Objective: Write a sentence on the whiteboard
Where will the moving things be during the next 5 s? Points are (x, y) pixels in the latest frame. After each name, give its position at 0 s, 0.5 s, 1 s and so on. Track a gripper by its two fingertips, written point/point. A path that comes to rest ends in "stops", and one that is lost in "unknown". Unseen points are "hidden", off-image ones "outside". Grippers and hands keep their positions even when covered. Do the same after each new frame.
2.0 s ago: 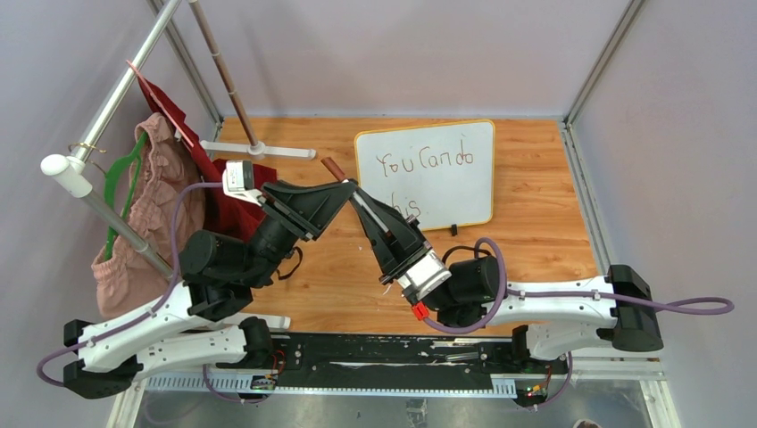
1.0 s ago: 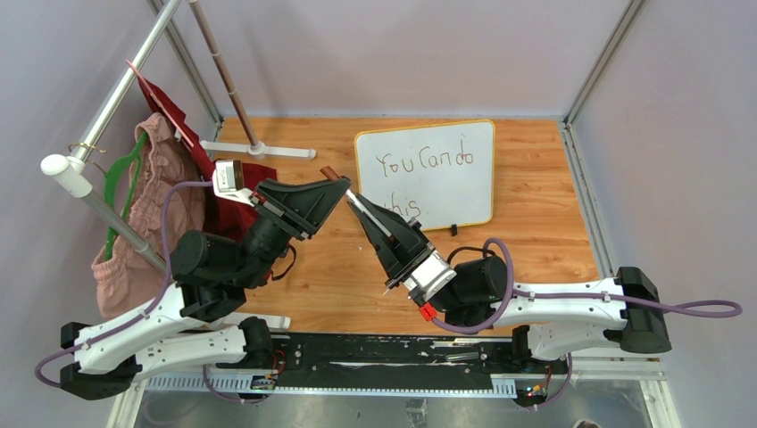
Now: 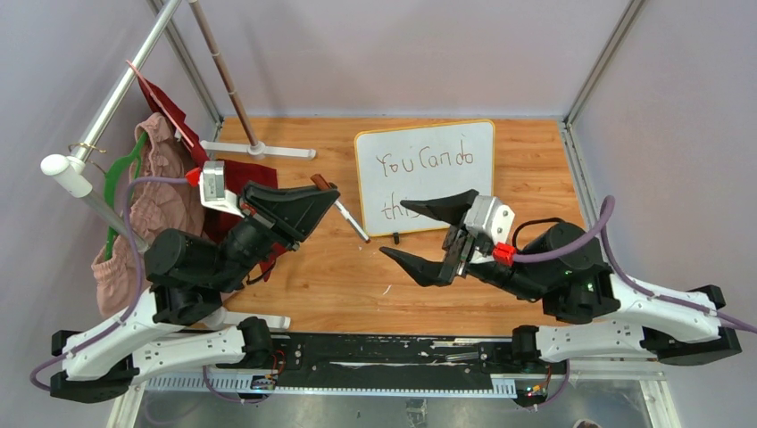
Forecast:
white marker with brown cap: (342, 208) (354, 243) (358, 260) (358, 261) (360, 261) (376, 259) (417, 253) (459, 264) (481, 275) stops
robot's left gripper: (339, 187)/(339, 188) (360, 235)/(360, 237) (363, 242)/(364, 243) (361, 244)/(362, 245) (356, 241)/(360, 253) (342, 229)/(355, 259) (293, 212)/(319, 235) (308, 203)/(346, 228) (309, 215)/(344, 240) stops
robot's right gripper: (378, 245)/(397, 203) (364, 279)/(372, 245) (352, 267)/(356, 249) (344, 261)/(345, 257) (345, 262)/(345, 259) (360, 259)/(361, 256) (409, 249)/(410, 247) (450, 252)/(452, 251) (484, 275)/(486, 276) stops

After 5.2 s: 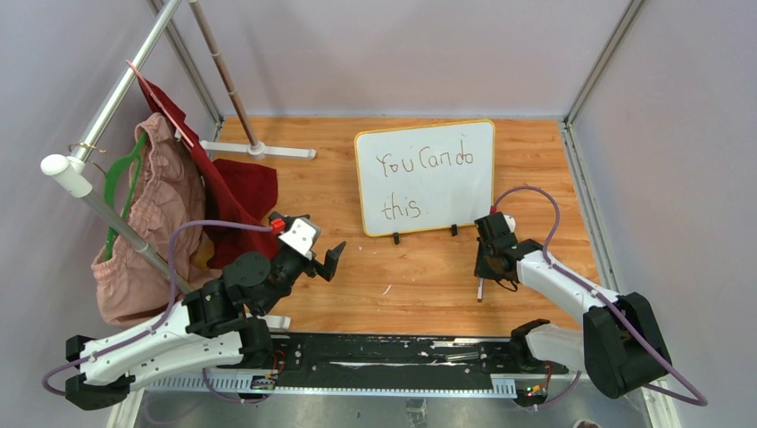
robot's left gripper: (310, 216)/(345, 240) (311, 216)/(346, 241) (312, 217)/(347, 241) (313, 217)/(347, 242) (313, 217)/(348, 242) (313, 217)/(348, 242) (314, 218)/(348, 243) (314, 218)/(349, 243) (315, 218)/(350, 243) (324, 223)/(358, 248) (316, 236)/(352, 240)
robot's right gripper: (480, 273)/(485, 273) (482, 275)/(485, 275) (482, 275)/(484, 275) (482, 275)/(484, 275) (482, 275)/(485, 275) (477, 273)/(489, 276) (478, 270)/(492, 272) (479, 271)/(491, 274) (477, 254)/(486, 256) (445, 231)/(456, 228) (452, 211)/(474, 210)

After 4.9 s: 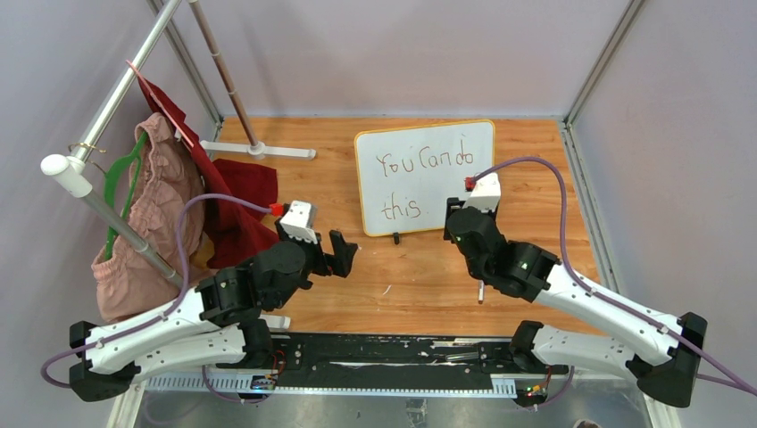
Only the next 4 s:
robot's left gripper: (319, 234)/(355, 242) (310, 226)/(350, 228) (308, 202)/(351, 213) (294, 145)/(344, 156) (282, 143)/(334, 151) (279, 151)/(329, 159) (272, 157)/(322, 164) stops
robot's right gripper: (452, 212)/(473, 211) (453, 207)/(481, 207) (480, 158)/(510, 162) (464, 116)/(501, 114) (510, 152)/(545, 155) (500, 167)/(534, 165) (505, 171)/(539, 170) (496, 172)/(533, 171) (496, 172)/(533, 171)

